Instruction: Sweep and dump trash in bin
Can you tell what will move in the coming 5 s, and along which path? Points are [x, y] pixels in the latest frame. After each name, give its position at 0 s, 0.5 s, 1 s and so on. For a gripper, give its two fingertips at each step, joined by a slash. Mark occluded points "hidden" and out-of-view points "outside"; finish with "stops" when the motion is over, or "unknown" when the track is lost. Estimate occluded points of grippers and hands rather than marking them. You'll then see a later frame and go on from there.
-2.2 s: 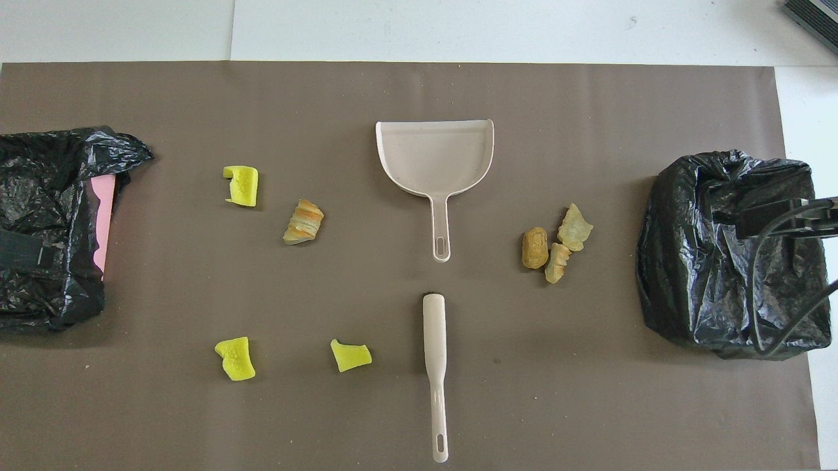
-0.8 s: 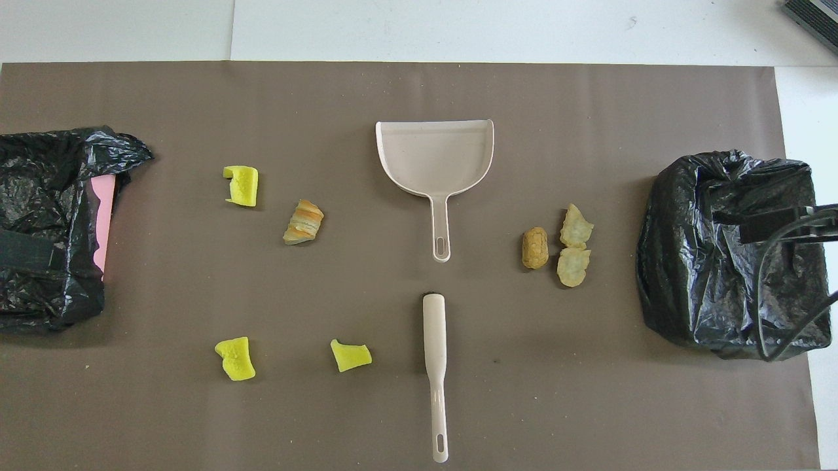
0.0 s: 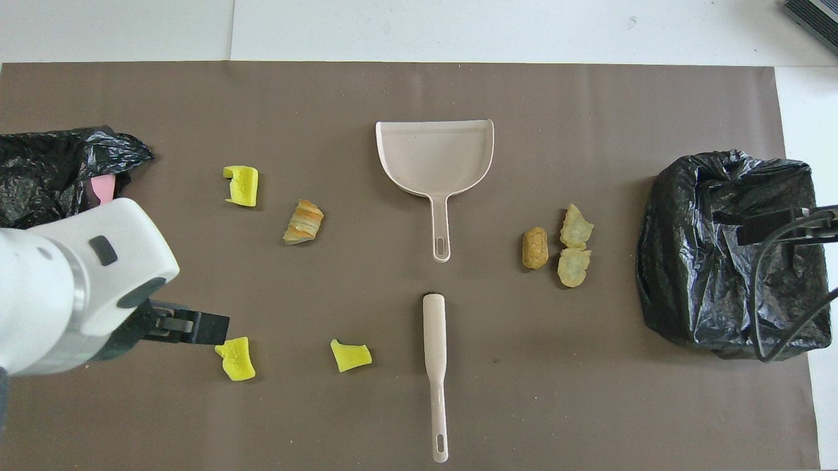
beige hand brush: [436, 375] [436, 375] [436, 375] [436, 375] [436, 376] [434, 377] [417, 389] [385, 404] [342, 397] [294, 352] [250, 312]
yellow sponge piece: [350, 355] hidden [350, 355] [350, 355] [350, 355] [350, 355] [350, 355] [350, 355] [339, 347] [303, 312] [271, 275]
robot's left gripper: [217, 328]/[137, 317] [346, 382]/[278, 373] [438, 418]/[379, 415] [459, 411]/[408, 410] [457, 410]/[411, 409] [443, 420]/[427, 419] [412, 434]/[398, 430] [357, 455]/[347, 444] [312, 451]/[302, 441] [275, 390]/[264, 381] [226, 339]/[214, 331]
robot's right gripper: [819, 232]/[743, 235] [816, 234]/[741, 237] [816, 234]/[741, 237] [815, 235]/[740, 237] [815, 235]/[740, 237] [815, 235]/[740, 237] [815, 235]/[740, 237] [739, 216]/[670, 219] [566, 203]/[509, 198] [485, 219]/[436, 214] [466, 223]/[418, 218]

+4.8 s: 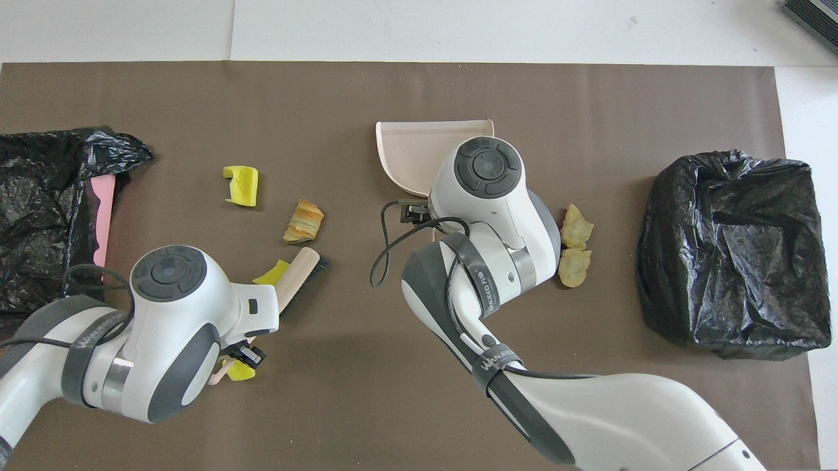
beige dustpan: [436, 173] [436, 173] [436, 173] [436, 173] [445, 167] [426, 157] [432, 186] [427, 226] [410, 235] [395, 242] [395, 243]
beige hand brush: [266, 315] [227, 308] [191, 344] [203, 396] [225, 415] [241, 384] [249, 330] [254, 311] [257, 309] [268, 308] [329, 305]
yellow sponge piece: [271, 276] [270, 272] [267, 272] [267, 272] [267, 272] [267, 271] [270, 264] [276, 243] [280, 243] [292, 240] [348, 224]
yellow sponge piece: [236, 358] [236, 358] [236, 358] [238, 358] hidden hidden [267, 295] [274, 279] [281, 278] [296, 277] [354, 274]
striped croissant piece: [304, 222] [300, 216] [300, 216] [300, 216] [300, 216] [300, 216] [300, 216] [300, 214] [302, 212] [306, 208] [321, 195]
robot's left gripper: [241, 354]/[230, 346] [207, 351]/[194, 345] [198, 389]/[181, 392] [237, 421]/[221, 431] [267, 435]/[255, 448] [290, 399]/[281, 411] [296, 338]/[288, 350] [278, 345]/[266, 354] [249, 352]/[235, 358] [281, 346]/[267, 349] [348, 350]/[334, 351]
robot's right gripper: [467, 226]/[419, 221] [466, 224]/[419, 219] [453, 230]/[408, 227] [450, 224]/[425, 222] [455, 216]/[440, 215] [470, 203]/[455, 210] [503, 212]/[496, 227] [493, 232]/[490, 248] [476, 243]/[473, 259] [460, 244]/[457, 260] [460, 245]/[457, 261]

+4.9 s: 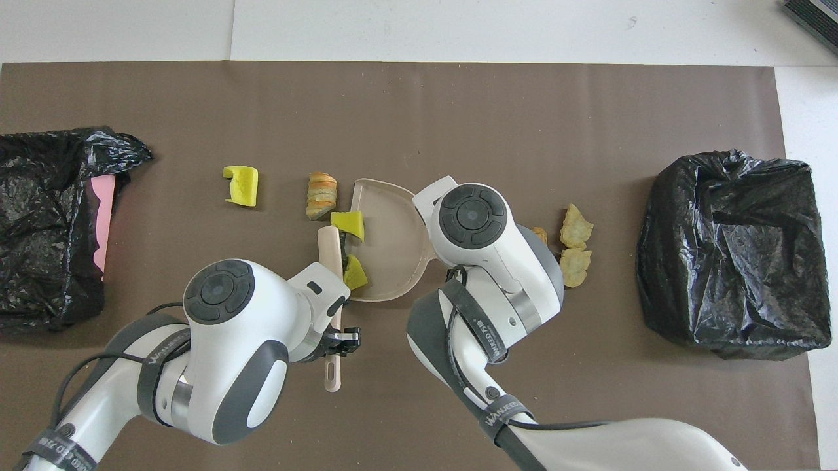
beige hand brush: [331, 309] [310, 273] [272, 238] [210, 208] [210, 206] [278, 243] [310, 266] [297, 267] [280, 274] [284, 303] [287, 313]
yellow sponge piece: [241, 184] [241, 184] [241, 184] [241, 184] [255, 196] [312, 254] [336, 281] stops
yellow sponge piece: [347, 224] [356, 223] [363, 222] [363, 222] [365, 224] [392, 248] [404, 257] stops
yellow sponge piece: [352, 273] [365, 275] [375, 276] [375, 276] [375, 276] [375, 282] [375, 287] stops
striped croissant piece: [321, 195] [321, 195] [321, 195] [321, 195] [324, 197] [361, 233] [379, 250] stops
robot's left gripper: [343, 349]/[329, 350] [362, 320]/[348, 323] [272, 282]/[257, 283] [179, 250]/[164, 247] [195, 247]/[182, 241] [264, 278]/[253, 271] [307, 316]/[295, 311] [298, 300]/[284, 300] [292, 312]/[277, 317] [306, 341]/[292, 346] [307, 350]/[293, 356]
robot's right gripper: [460, 245]/[457, 261] [458, 250]/[454, 266] [456, 262]/[451, 277] stops

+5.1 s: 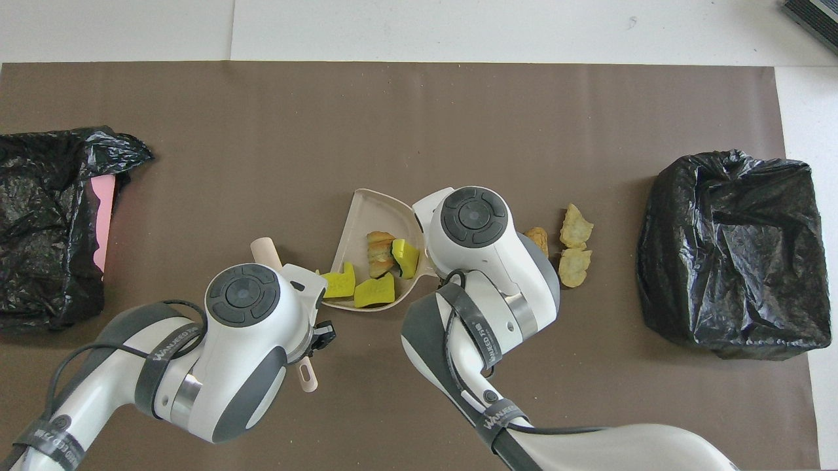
beige dustpan: [385, 251] [386, 249] [450, 208] [564, 179] [696, 193] [759, 231] [798, 254] [806, 254] [815, 255] [825, 252] [812, 258]
beige hand brush: [287, 314] [287, 314] [314, 328] [375, 375] [405, 419] [402, 422] stops
yellow sponge piece: [335, 283] [337, 279] [387, 237] [500, 204] [645, 210] [715, 246] [751, 268] [735, 264] [728, 263] stops
yellow sponge piece: [406, 256] [407, 254] [469, 218] [583, 193] [717, 200] [786, 224] [824, 238] [814, 235] [792, 241] [786, 247] [773, 256]
yellow sponge piece: [375, 289] [376, 287] [432, 252] [544, 229] [685, 241] [764, 270] [811, 284] [809, 280] [791, 283] [785, 285] [783, 284]
striped croissant piece: [381, 253] [382, 250] [440, 211] [550, 182] [683, 190] [752, 221] [790, 240] [779, 241] [762, 250] stops
robot's left gripper: [307, 351]/[294, 356] [308, 352]/[294, 357] [326, 358]/[312, 363] [401, 419]/[387, 422] outside [422, 469]/outside [409, 358]/[354, 361] [324, 270]/[262, 271] [273, 239]/[206, 237] [128, 202]/[53, 199] [11, 221]/outside
robot's right gripper: [453, 265]/[448, 280] [455, 261]/[450, 277] [528, 233]/[521, 250] [634, 202]/[628, 219] [810, 232]/[808, 250] outside outside outside outside outside outside

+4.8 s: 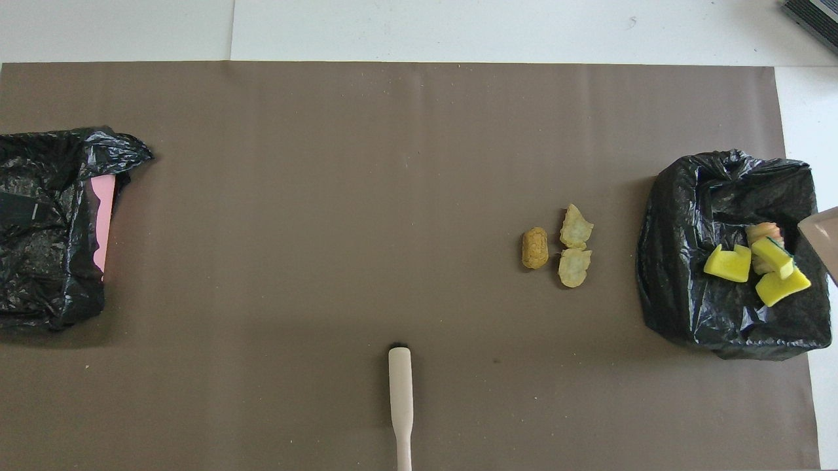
beige dustpan: [830, 246] [784, 276] [677, 236] [566, 186] [491, 170] [432, 170] [404, 178] stops
robot's left gripper: [38, 211]/outside [23, 236]/outside [25, 251]/outside [29, 270]/outside [29, 271]/outside [28, 272]/outside [19, 271]/outside [22, 271]/outside [30, 266]/outside [100, 233]/[18, 214] [258, 209]/[193, 194]
robot's right gripper: outside outside [785, 230]/[783, 253] [645, 228]/[632, 245] [520, 229]/[503, 234] [442, 227]/[426, 228] [410, 230]/[394, 230] [409, 227]/[385, 225] [454, 226]/[401, 223] [460, 326]/[402, 327] [447, 415]/[393, 415]

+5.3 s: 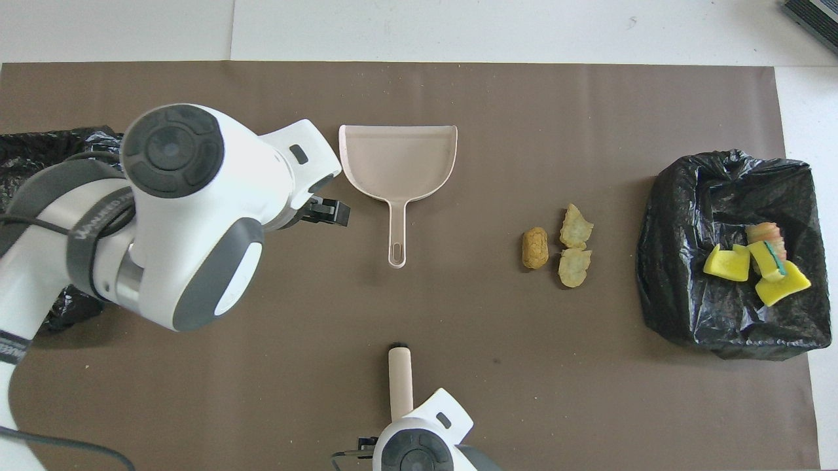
beige dustpan: [398, 178] [398, 178] [398, 178] [398, 178] [396, 175] [388, 175] [383, 190] [392, 220] [404, 248] [406, 263] [406, 273]
beige hand brush: [401, 424] [401, 424] [404, 424] [406, 420] [447, 410] [518, 380] [613, 308] [621, 288] [608, 281] [547, 292] [499, 301]
brown nugget: [534, 247] [534, 247] [534, 247] [534, 247] [534, 247] [534, 247] [534, 247] [534, 247] [534, 247] [489, 251] [449, 255]
pale yellow food scrap: [575, 228] [575, 228] [575, 228] [575, 228] [575, 228] [575, 228] [575, 228] [575, 228] [570, 229] [517, 235] [473, 241]
pale yellow food scrap: [572, 267] [572, 267] [572, 267] [572, 267] [572, 267] [572, 267] [572, 267] [572, 267] [571, 269] [519, 278] [474, 285]
robot's left gripper: [332, 215]/[274, 204] [396, 222]/[345, 218] [407, 222]/[359, 221] [415, 217]/[368, 217] [401, 215]/[384, 215] [386, 219]/[370, 216] [350, 232]/[337, 222] [341, 243]/[333, 229] [351, 275]/[346, 260] [351, 292]/[347, 276] [350, 298]/[346, 282]
robot's right gripper: [433, 444]/[381, 443] [432, 459]/[381, 458] [414, 458]/[398, 457] [413, 453]/[399, 453] [451, 445]/[436, 445] [526, 411]/[510, 411] [628, 332]/[612, 334] [646, 298]/[631, 300] [624, 305]/[610, 307] [577, 316]/[564, 317] [485, 335]/[472, 335]

